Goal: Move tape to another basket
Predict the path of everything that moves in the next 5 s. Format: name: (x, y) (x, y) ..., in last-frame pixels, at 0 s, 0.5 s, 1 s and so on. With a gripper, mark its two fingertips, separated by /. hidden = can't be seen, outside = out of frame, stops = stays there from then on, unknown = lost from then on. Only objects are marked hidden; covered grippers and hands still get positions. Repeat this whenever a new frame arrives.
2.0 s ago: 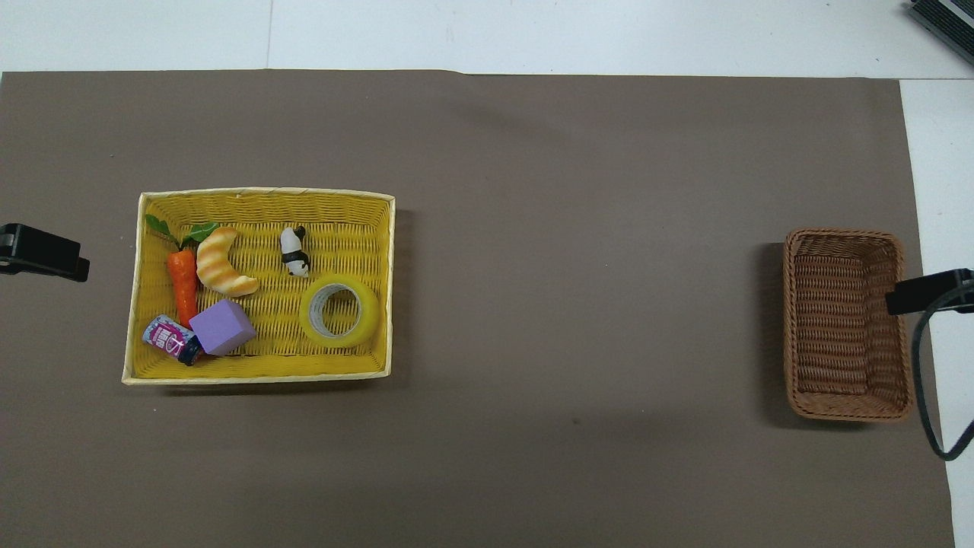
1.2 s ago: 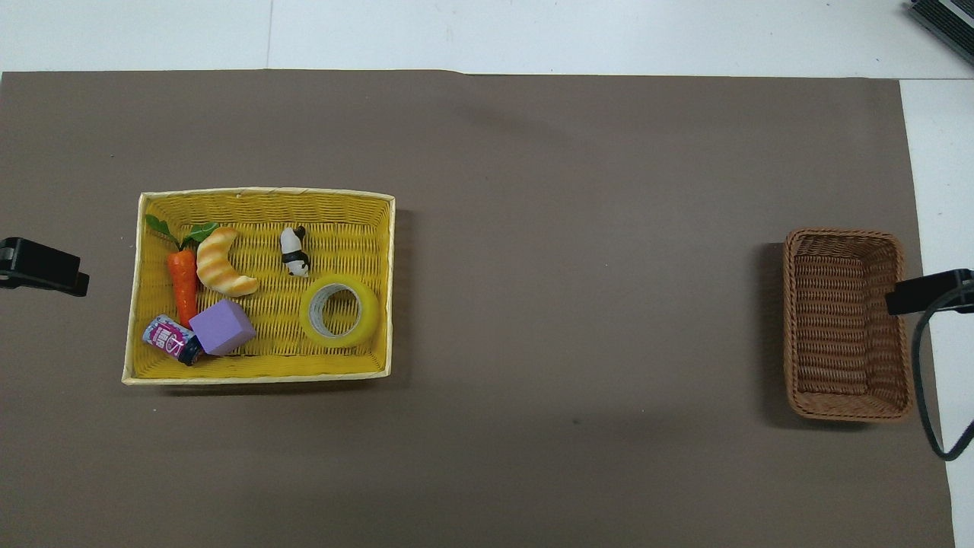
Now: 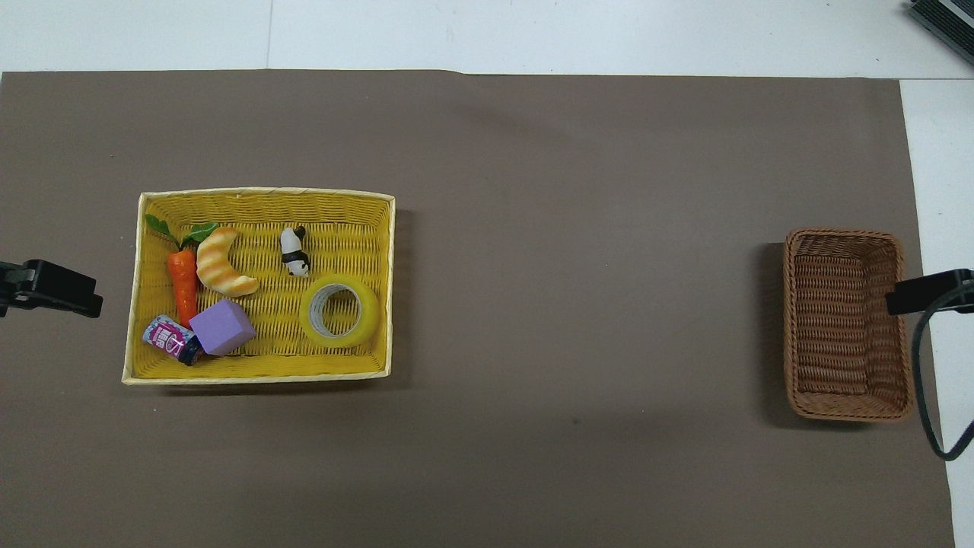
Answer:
yellow tape roll: (339, 311) (339, 311) (339, 311) (339, 311) (339, 311) (339, 306) (334, 295) (301, 278) (295, 272) (378, 294) (469, 306)
robot's left gripper: (89, 305)/outside (162, 307)/(86, 310) (271, 303)/(210, 317) (323, 306)/(270, 325) (327, 317)/(291, 330) (322, 321)/(310, 326) (315, 302)/(302, 307) (277, 287)/(263, 292) (266, 281)/(250, 286) (352, 306)/(337, 312) (444, 317)/(428, 323)
robot's right gripper: outside/(898, 302) outside/(898, 302) outside/(898, 302) outside/(898, 302) outside/(898, 302) outside/(898, 302) outside/(898, 302) outside/(898, 302) outside/(898, 302) (941, 269)/(856, 277) (785, 285)/(719, 281)

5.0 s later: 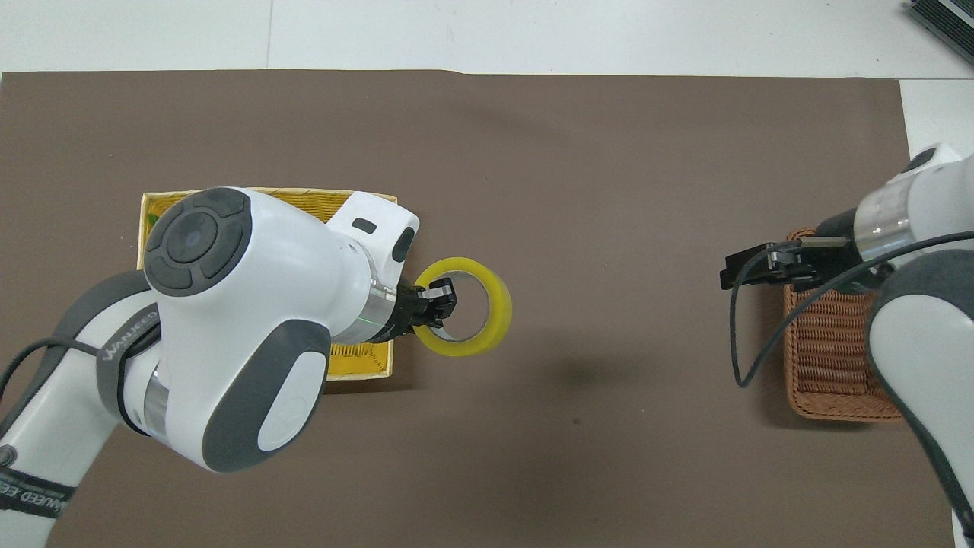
yellow tape roll: (463, 306) (528, 303) (584, 333) (613, 335) (627, 328) (630, 327) (630, 322) (631, 325) (674, 317) (800, 299) (844, 311)
robot's left gripper: (436, 317)/(421, 323) (507, 316)/(493, 323) (563, 344)/(549, 351) (588, 345)/(574, 351) (605, 338)/(591, 344) (607, 337)/(593, 343) (610, 331)/(596, 338) (629, 311)/(582, 337) (536, 259)/(482, 304) (394, 210)/(341, 254) (248, 197)/(190, 235)
robot's right gripper: (796, 281)/(729, 279) (698, 307)/(641, 296) (668, 305)/(617, 287) (688, 316)/(639, 303) (701, 322)/(655, 315) (696, 325)/(652, 319) (679, 328)/(650, 324) (678, 334)/(650, 331) (723, 326)/(693, 323) (849, 311)/(820, 303) (893, 326)/(867, 318)

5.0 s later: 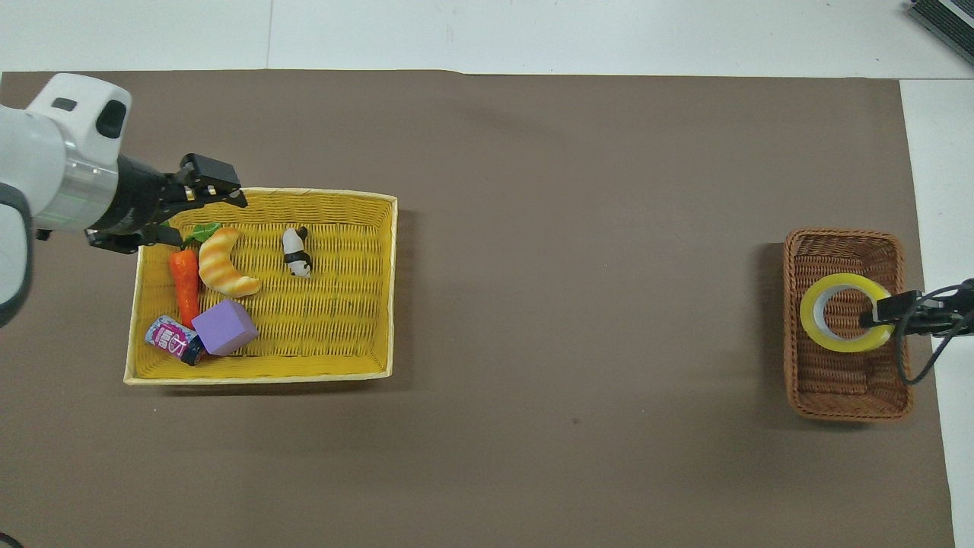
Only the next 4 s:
robot's left gripper: (240, 198)/(181, 234) (140, 245)/(62, 250) (83, 267)/outside stops
robot's right gripper: (893, 326)/(867, 318) (883, 341)/(859, 334) (906, 327)/(867, 321) (935, 260)/(878, 262) (904, 259)/(834, 257) (929, 280)/(846, 273) (968, 297)/(876, 291) outside/(885, 287) outside/(892, 287)

